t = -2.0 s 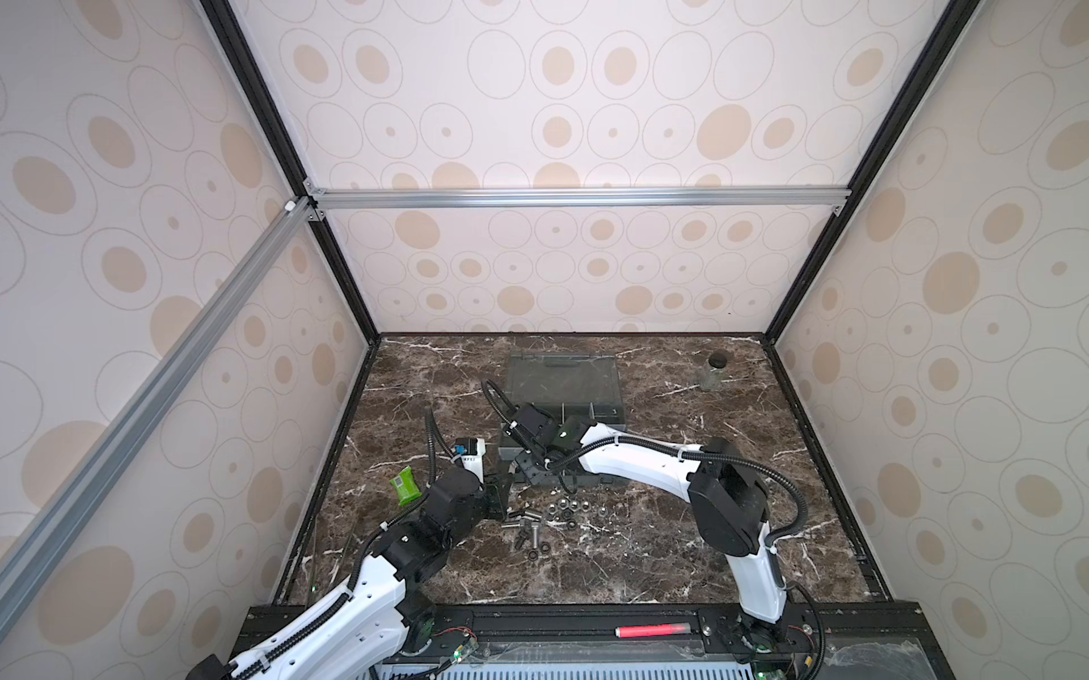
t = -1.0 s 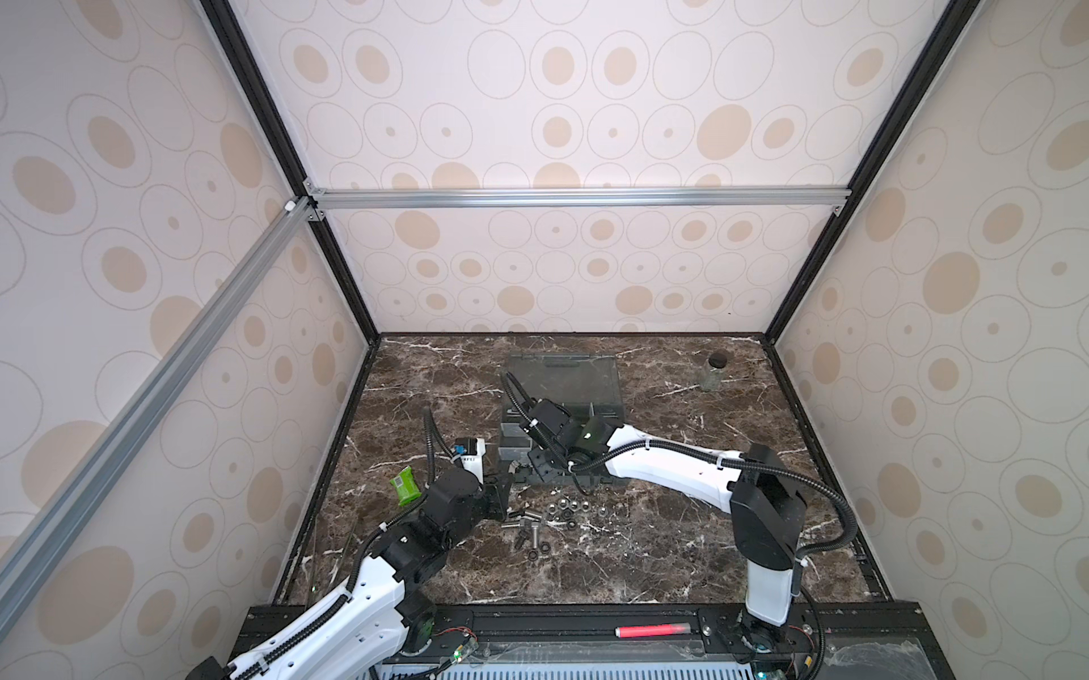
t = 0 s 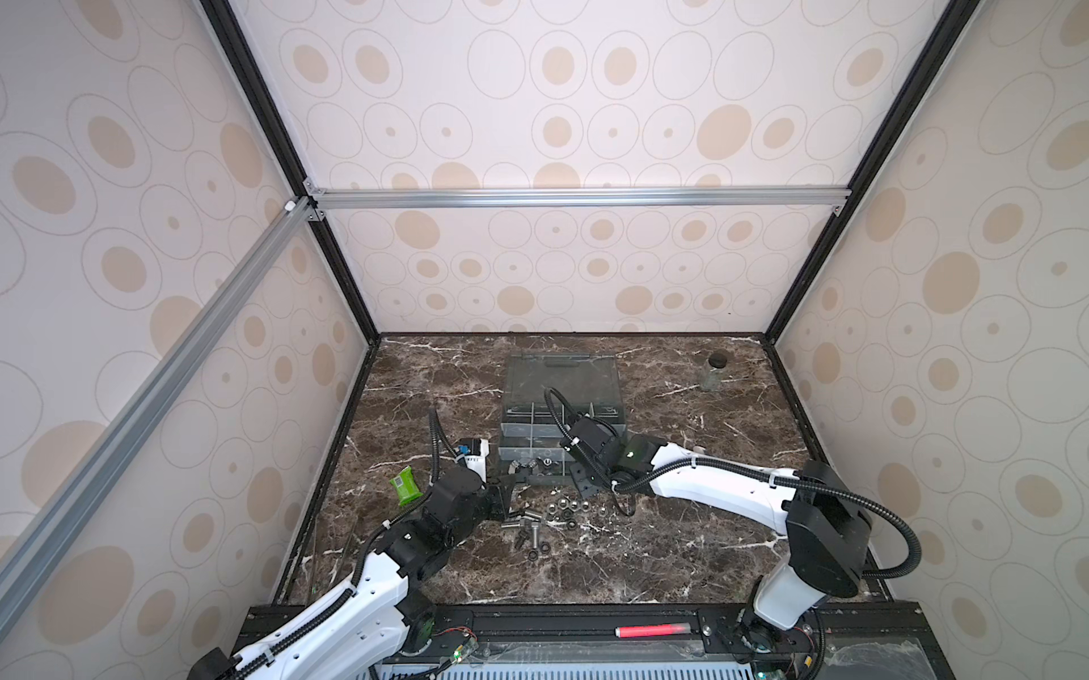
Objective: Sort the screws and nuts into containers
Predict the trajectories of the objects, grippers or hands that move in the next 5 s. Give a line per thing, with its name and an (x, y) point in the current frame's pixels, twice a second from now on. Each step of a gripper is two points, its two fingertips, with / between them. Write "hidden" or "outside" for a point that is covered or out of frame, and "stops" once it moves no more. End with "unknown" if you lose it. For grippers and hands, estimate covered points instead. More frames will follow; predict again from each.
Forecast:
right gripper: (582, 496)/(590, 491) (584, 498)/(592, 493) (584, 498)/(592, 493) (585, 500)/(594, 495) (587, 500)/(595, 495) (589, 501)/(597, 496) (591, 503)/(599, 498) (592, 505)/(601, 500) (596, 505)/(604, 500) stops

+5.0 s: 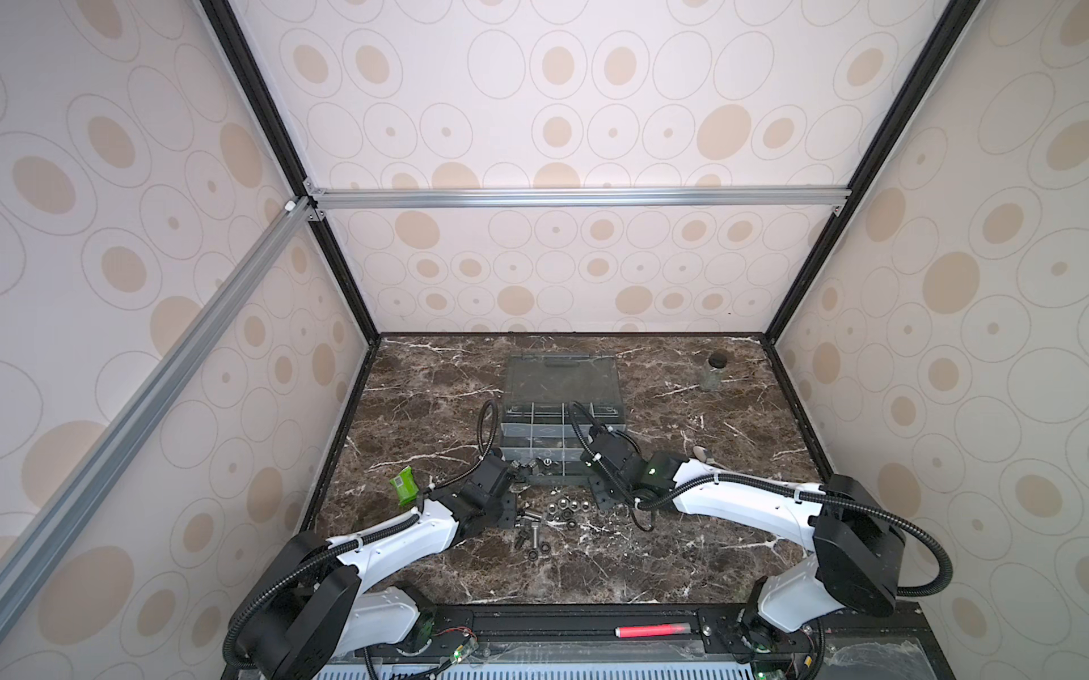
left gripper: (512, 525)/(516, 513) (512, 524)/(516, 513) (514, 522)/(517, 512) (515, 519)/(517, 512) (517, 515)/(519, 509) (527, 496)/(530, 491) (546, 474)/(549, 469) (577, 473)/(580, 467) (582, 473)/(587, 464) (573, 471)/(580, 461) (551, 481)/(558, 471)
right gripper: (601, 508)/(609, 503) (601, 508)/(609, 503) (601, 508)/(609, 503) (602, 507)/(610, 502) (604, 507)/(612, 501) (609, 507)/(618, 501) (618, 506)/(627, 501) (631, 505)/(642, 501) stops

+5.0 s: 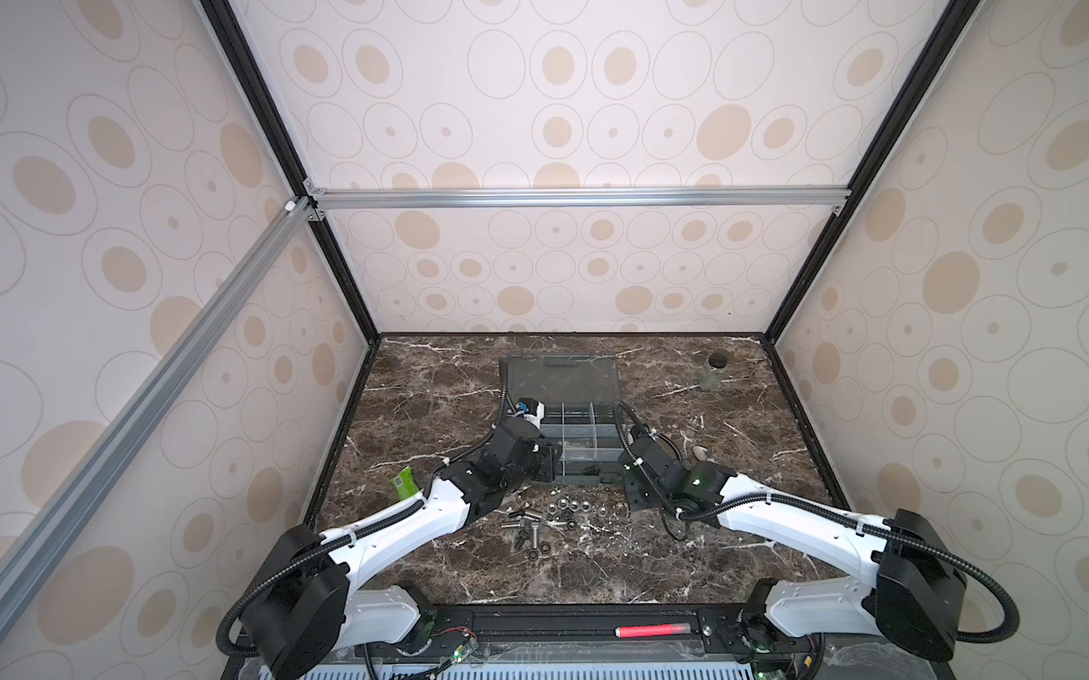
left gripper: (551, 481)/(558, 471) (519, 495)/(524, 483) (504, 504)/(509, 492) (498, 509)/(503, 497) (495, 510)/(500, 498) (494, 509)/(499, 497) (492, 508)/(497, 496) (490, 510)/(495, 498) (488, 512)/(493, 500) (487, 512)/(492, 500) (480, 516)/(485, 504)
right gripper: (630, 508)/(640, 505) (618, 505)/(628, 501) (599, 513)/(609, 508) (574, 527)/(585, 521) (556, 540)/(566, 534) (547, 548)/(557, 541) (538, 554)/(548, 547) (533, 558)/(543, 551) stops

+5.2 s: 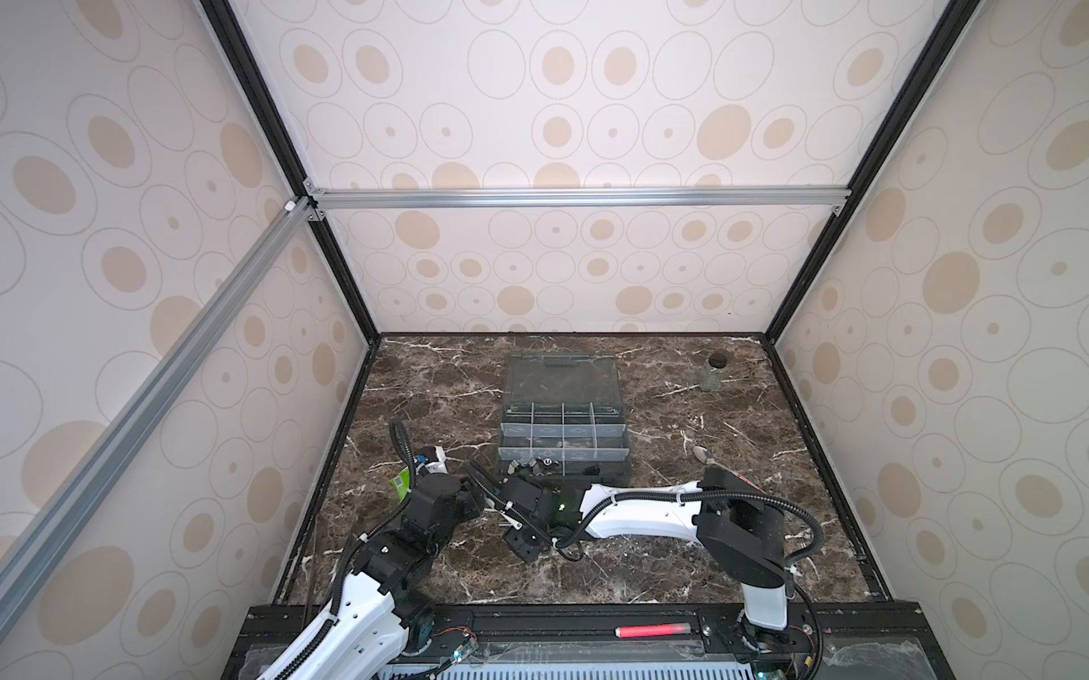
right gripper: (526, 563)/(536, 556) (526, 565)/(536, 559) (524, 566)/(534, 559) (523, 567)/(533, 560) (524, 569)/(534, 563) (525, 571)/(534, 565) (533, 540)/(541, 533) (560, 478)/(567, 472) (590, 487)/(598, 482) (597, 489)/(607, 485) (605, 491)/(615, 488)

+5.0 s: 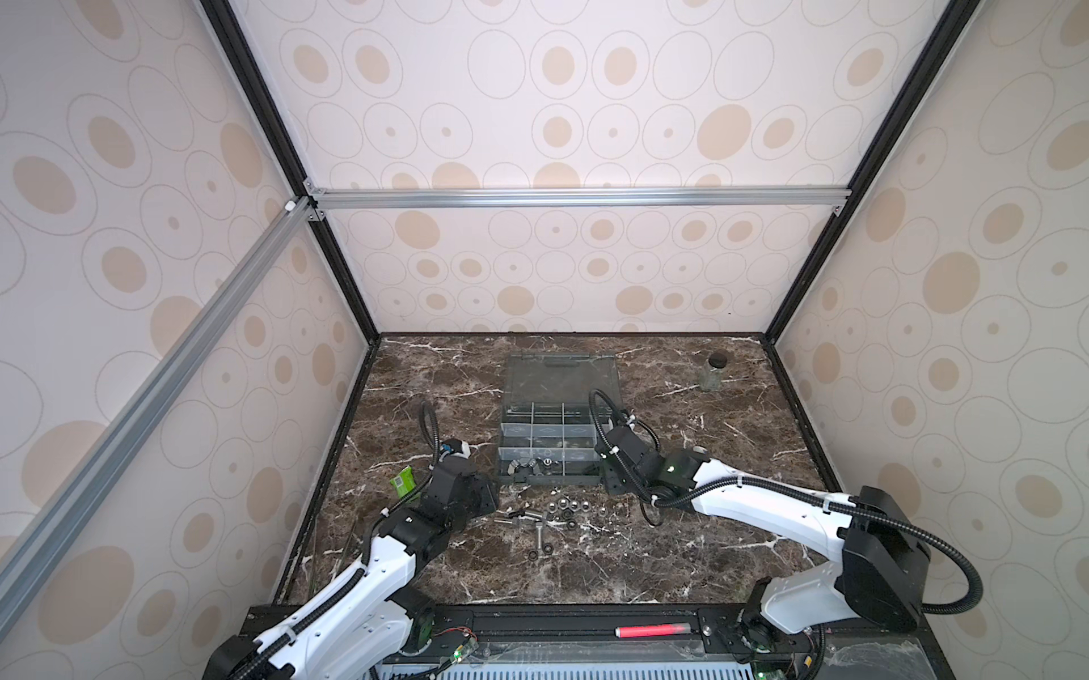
left gripper: (492, 513)/(497, 503) (507, 514)/(513, 503) (516, 520)/(521, 508) (518, 529)/(524, 515) (515, 536)/(521, 519) (517, 535)/(522, 519) (520, 531)/(524, 518) (519, 529)/(523, 518) (524, 525)/(526, 518) (544, 508)/(547, 503) (567, 489)/(571, 483)
right gripper: (606, 491)/(616, 488) (613, 500)/(623, 497) (613, 503)/(623, 499) (614, 507)/(624, 504) (614, 508)/(624, 505) (613, 510)/(623, 507) (613, 512)/(623, 508) (614, 513)/(624, 510) (614, 513)/(624, 510) (624, 511)/(634, 507) (637, 508)/(647, 504)

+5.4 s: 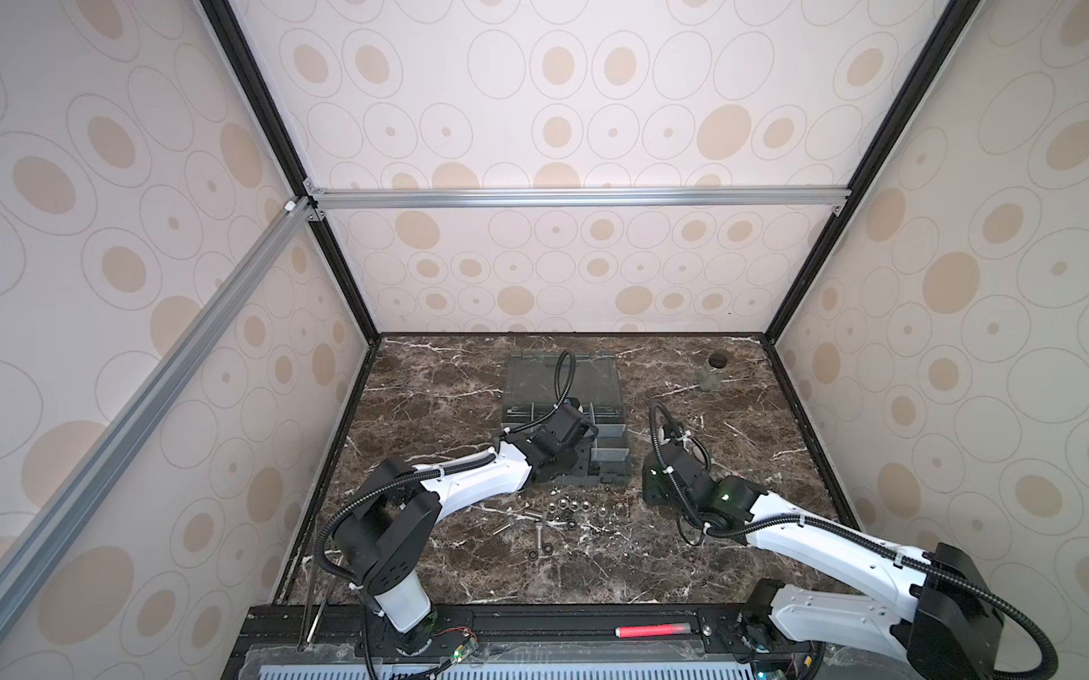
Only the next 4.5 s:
left gripper: (585, 474)/(590, 467) (577, 475)/(583, 466) (568, 476)/(575, 464) (564, 471)/(571, 459) (577, 450)/(584, 438) (582, 446)/(589, 434) (579, 451)/(586, 439) (572, 460)/(579, 448) (563, 464)/(570, 452) (558, 466)/(565, 454)
right gripper: (647, 505)/(657, 501) (644, 506)/(654, 503) (642, 508)/(652, 505) (631, 514)/(641, 510) (623, 520)/(633, 516) (620, 524)/(630, 521) (612, 527)/(623, 522) (604, 530)/(614, 525) stops

